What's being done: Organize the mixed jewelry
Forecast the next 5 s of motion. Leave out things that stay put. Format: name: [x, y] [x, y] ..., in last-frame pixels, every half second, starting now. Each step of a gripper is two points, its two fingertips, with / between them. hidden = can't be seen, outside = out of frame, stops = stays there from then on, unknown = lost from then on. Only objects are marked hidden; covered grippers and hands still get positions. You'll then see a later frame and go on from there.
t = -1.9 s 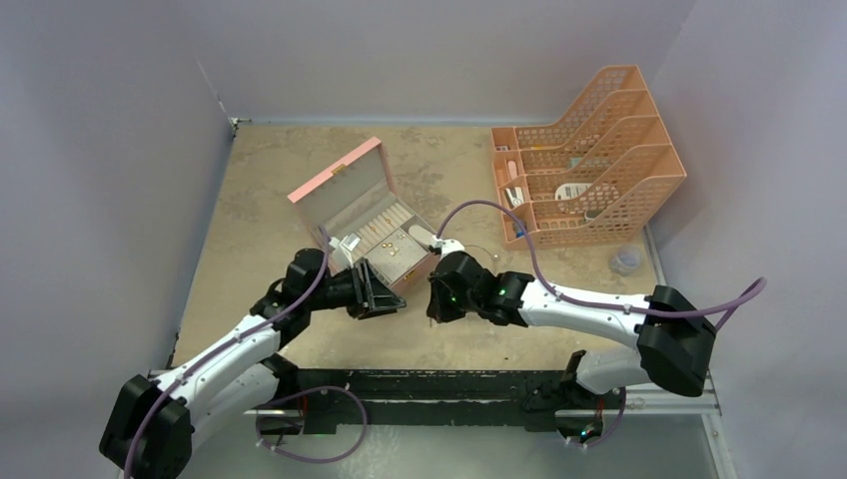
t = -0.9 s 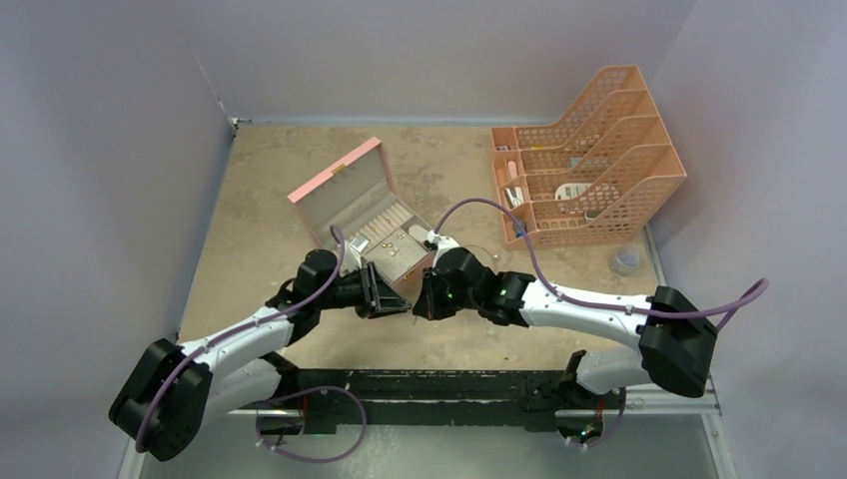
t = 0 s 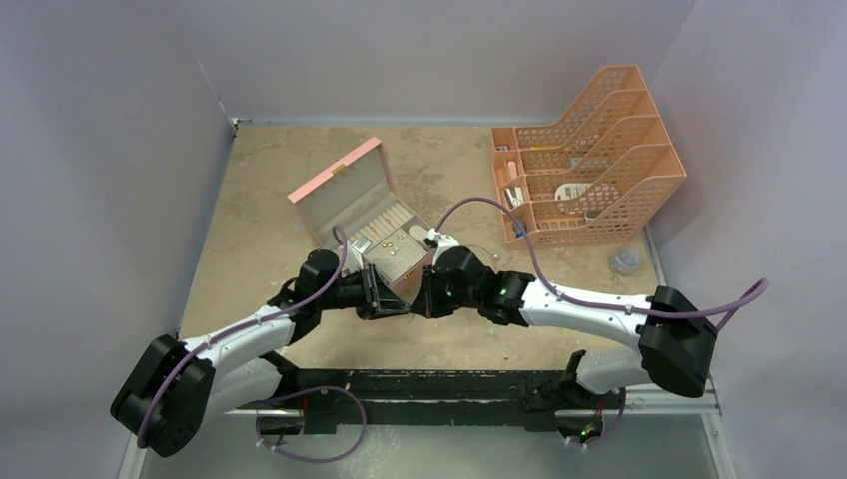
small gold earring: [410, 314] [410, 314] [412, 311] [415, 298] [414, 291] [413, 292] [411, 294] [411, 294] [405, 288] [394, 278] [383, 269]
robot's left gripper: [408, 309]/[410, 307] [408, 308]/[409, 308] [409, 307]/[410, 306] [412, 291]/[412, 291] [409, 287]/[409, 287] [408, 289]/[408, 288] [408, 289]/[408, 289] [408, 289]/[408, 289] [407, 289]/[407, 289] [396, 272]/[398, 271] [337, 244]/[348, 241]
robot's right gripper: [412, 308]/[412, 308] [411, 308]/[411, 308] [410, 302]/[418, 299] [424, 291]/[434, 273] [414, 302]/[418, 278] [409, 300]/[411, 282] [409, 298]/[410, 289] [408, 295]/[409, 292] [408, 293]/[408, 293] [410, 292]/[410, 291] [386, 265]/[387, 265]

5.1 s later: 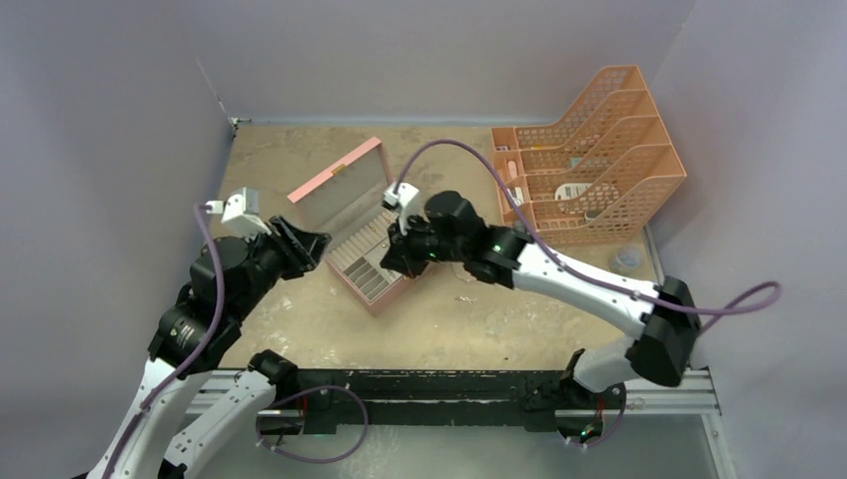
robot's left gripper: [316, 238]/[329, 234] [284, 244]/[298, 239] [275, 248]/[289, 242] [275, 248]/[290, 242] [276, 249]/[291, 243] [268, 257]/[282, 250] stops

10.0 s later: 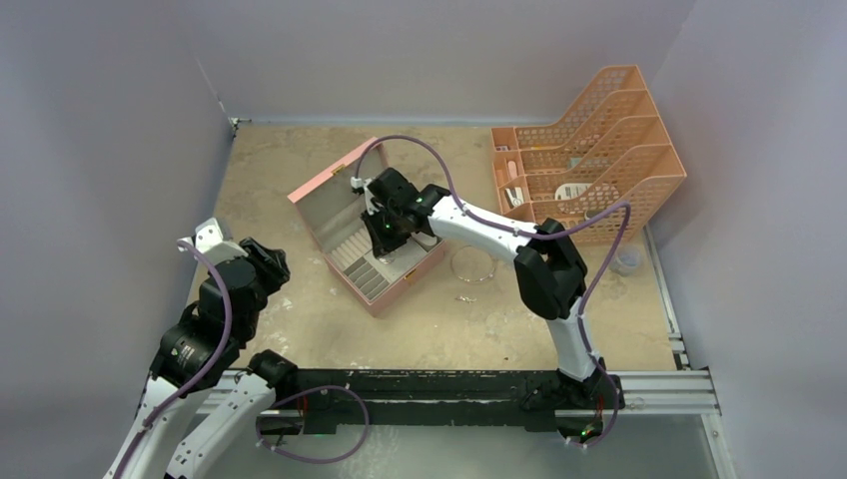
robot's left gripper: [266, 258]/[280, 250] [266, 258]/[281, 250] [266, 258]/[281, 250] [266, 258]/[282, 250] [267, 257]/[282, 250] [270, 256]/[285, 248] [271, 255]/[287, 248] [284, 250]/[300, 244] [326, 249]/[343, 247] [338, 252]/[355, 251] [338, 252]/[355, 251]
robot's right gripper: [377, 253]/[379, 252] [375, 257]/[381, 254] [377, 261]/[384, 257] [376, 263]/[383, 259] [376, 264]/[384, 260] [385, 254]/[396, 251] [390, 262]/[401, 258] [411, 246]/[423, 244] [461, 292]/[471, 291] [455, 291]/[463, 288] [447, 295]/[459, 291]

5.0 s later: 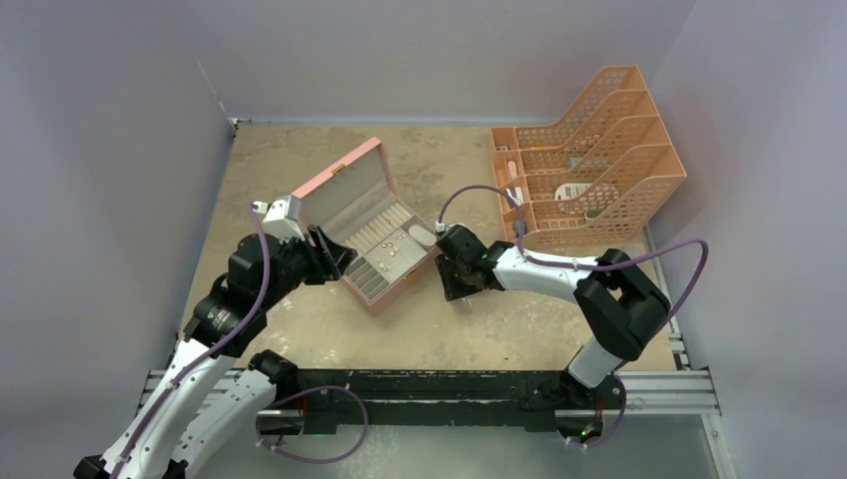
robot's left gripper: [339, 252]/[355, 251] [337, 254]/[354, 253] [336, 255]/[353, 254] [337, 259]/[353, 257] [332, 259]/[349, 256] [331, 261]/[348, 258] [331, 261]/[348, 259] [332, 261]/[349, 259] [350, 274]/[365, 271] [373, 286]/[385, 282] [395, 288]/[402, 278]
robot's right gripper: [447, 294]/[460, 291] [451, 306]/[466, 303] [464, 291]/[470, 291] [464, 297]/[475, 303] [465, 306]/[471, 312] [466, 307]/[472, 313] [470, 305]/[475, 310] [471, 307]/[472, 307] [465, 300]/[465, 300] [459, 287]/[459, 287] [430, 256]/[430, 256]

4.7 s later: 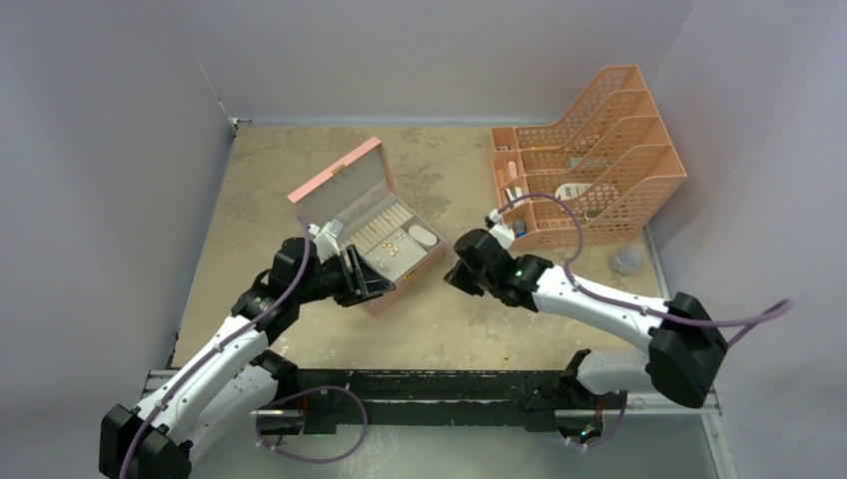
small gold earring: hidden hidden [399, 254] [397, 254] [396, 254] [396, 254] [396, 254] [396, 255] [396, 255] [396, 237] [387, 236]
robot's left gripper: [383, 290]/[393, 285] [398, 286]/[402, 275] [402, 269]/[401, 257] [400, 259]/[398, 253] [397, 257]/[396, 254] [397, 260]/[394, 252] [397, 258]/[397, 256] [393, 257]/[393, 256] [391, 258]/[391, 257] [389, 235]/[389, 234] [381, 228]/[382, 227]
robot's right gripper: [448, 277]/[448, 277] [420, 252]/[420, 252] [405, 250]/[405, 250] [402, 251]/[402, 251] [402, 250]/[402, 250] [402, 251]/[402, 251] [402, 250]/[402, 250] [402, 250]/[402, 250] [402, 251]/[407, 253] [414, 239]/[425, 232] [395, 254]/[408, 233]

